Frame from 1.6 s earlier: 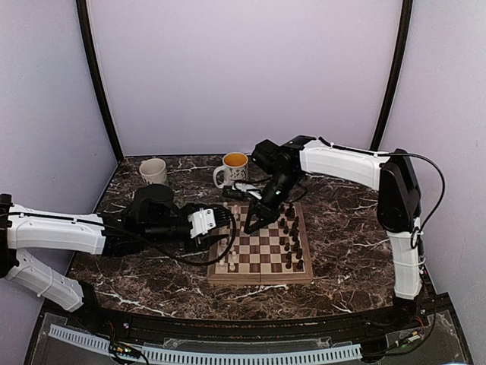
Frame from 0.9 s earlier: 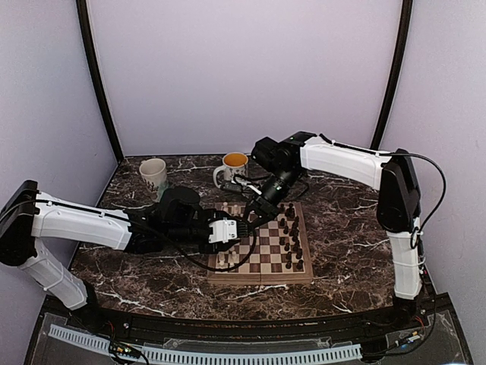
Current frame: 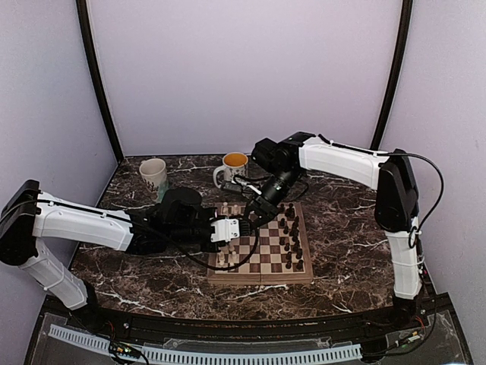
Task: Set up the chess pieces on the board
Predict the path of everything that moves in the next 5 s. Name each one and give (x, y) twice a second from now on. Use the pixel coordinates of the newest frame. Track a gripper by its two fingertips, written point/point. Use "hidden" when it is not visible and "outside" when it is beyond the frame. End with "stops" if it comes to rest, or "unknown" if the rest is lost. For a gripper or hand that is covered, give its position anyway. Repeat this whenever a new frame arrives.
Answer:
white pawn: hidden hidden (236, 195) (237, 190) (236, 191) (239, 194) (245, 197) hidden (235, 239) stops
robot's left gripper: (239, 225)/(240, 232) (236, 209)/(239, 214) (235, 199)/(239, 202) (235, 194)/(239, 196) (235, 192)/(239, 195) (223, 190)/(234, 198) (175, 160)/(191, 167) (164, 162)/(181, 169) stops
robot's right gripper: (243, 232)/(243, 230) (259, 203)/(260, 200) (252, 185)/(255, 182) (236, 187)/(239, 185) (234, 190)/(235, 189) (237, 187)/(238, 186) (242, 212)/(243, 209) (237, 238)/(238, 235) (234, 237)/(234, 234) (232, 239)/(233, 236) (233, 242)/(235, 236)

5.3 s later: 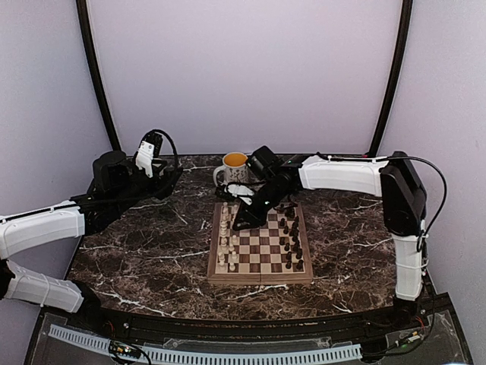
white pawn: hidden (249, 224) (249, 224) (239, 226) (234, 231) (234, 231) (234, 231) hidden hidden hidden hidden
robot's right gripper: (235, 228)/(237, 221) (244, 220)/(248, 212) (247, 226)/(249, 222) (238, 222)/(239, 220) (233, 230)/(234, 228) (233, 233)/(235, 228) (231, 223)/(233, 218) (226, 243)/(227, 238) (228, 246)/(229, 240) (230, 247)/(231, 243) (231, 247)/(232, 244)

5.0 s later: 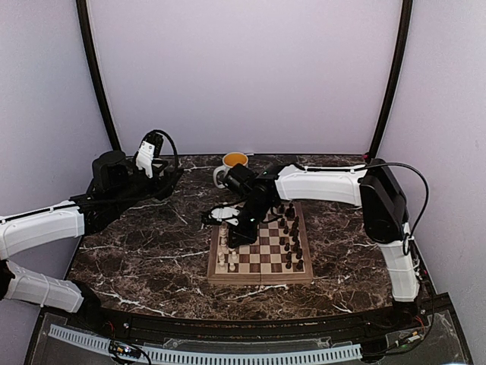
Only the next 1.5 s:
robot's right gripper: (231, 247)/(232, 244) (234, 248)/(235, 245) (235, 248)/(237, 241) (278, 179)/(285, 166)

